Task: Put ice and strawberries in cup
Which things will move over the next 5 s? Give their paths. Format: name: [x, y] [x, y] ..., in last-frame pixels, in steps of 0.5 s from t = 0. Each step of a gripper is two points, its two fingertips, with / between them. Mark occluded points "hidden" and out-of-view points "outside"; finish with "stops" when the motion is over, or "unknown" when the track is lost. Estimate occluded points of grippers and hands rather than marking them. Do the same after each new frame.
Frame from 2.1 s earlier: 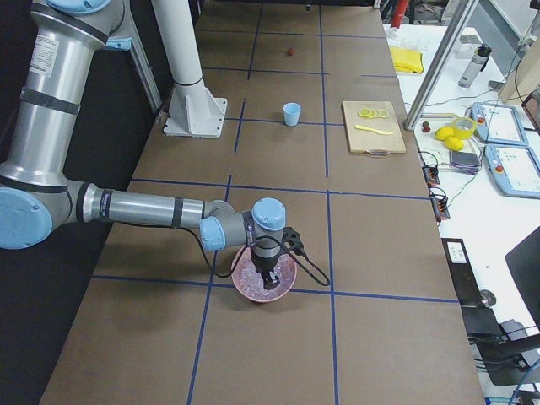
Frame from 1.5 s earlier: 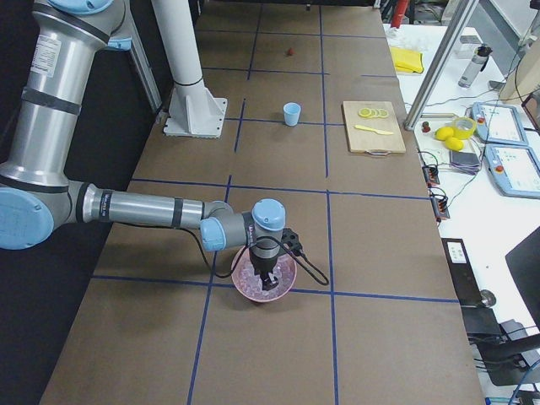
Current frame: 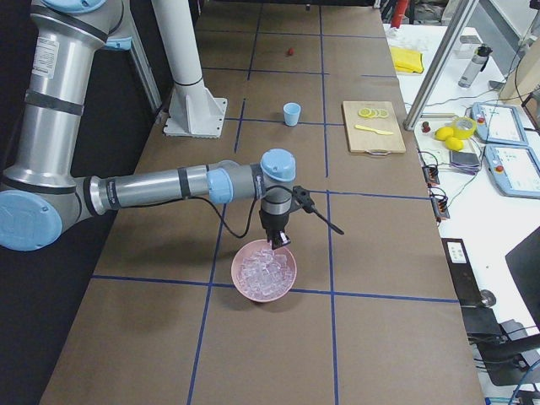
clear ice cube: [278, 246] [291, 190] [304, 135] [299, 107] [295, 103] [294, 105] [293, 107] hidden hidden hidden hidden
robot's left gripper: [306, 3]/[305, 10] [306, 3]/[304, 10] [305, 3]/[304, 10] [305, 3]/[304, 10] [305, 3]/[304, 11] [305, 3]/[304, 11] [305, 4]/[304, 11] [305, 4]/[304, 11] [303, 14]/[302, 22] [296, 33]/[297, 41] [291, 44]/[292, 52]
robot's right gripper: [272, 240]/[275, 246] [301, 179]/[305, 185] [305, 127]/[307, 132] [296, 102]/[297, 106] [292, 101]/[293, 104] [291, 103]/[291, 107] [291, 103]/[292, 107] [290, 96]/[293, 108] [305, 98]/[308, 111] [320, 122]/[327, 138] [322, 150]/[333, 168]

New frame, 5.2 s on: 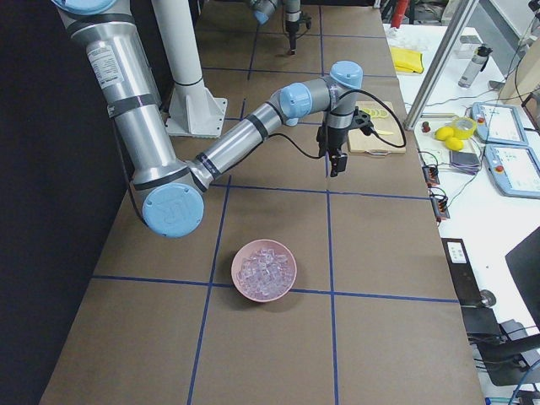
red strawberry: [290, 51] [290, 51] [290, 51] [291, 51] [296, 52] [300, 54] [297, 70] [294, 87] [292, 100] [293, 103] hidden
robot's left gripper: [290, 46]/[290, 54] [289, 47]/[290, 55] [289, 49]/[289, 55] [289, 50]/[289, 53] [291, 47]/[291, 50] [298, 53]/[299, 57] [295, 69]/[296, 73] [289, 88]/[290, 91] [290, 100]/[291, 104] [290, 102]/[291, 106] [291, 97]/[294, 108]
robot's right gripper: [322, 157]/[333, 175] [321, 160]/[332, 179] [321, 161]/[332, 180] [321, 161]/[332, 180] [321, 169]/[331, 190] [316, 207]/[326, 232] [308, 242]/[317, 272] [306, 252]/[315, 282] [304, 255]/[312, 285] stops

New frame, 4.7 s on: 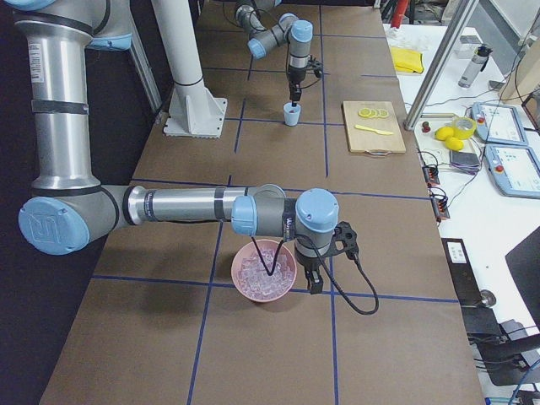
robot's left gripper: [290, 101]/[292, 107] [291, 96]/[294, 108] [297, 79]/[298, 91] [305, 45]/[303, 56] [314, 13]/[311, 22] outside outside stops

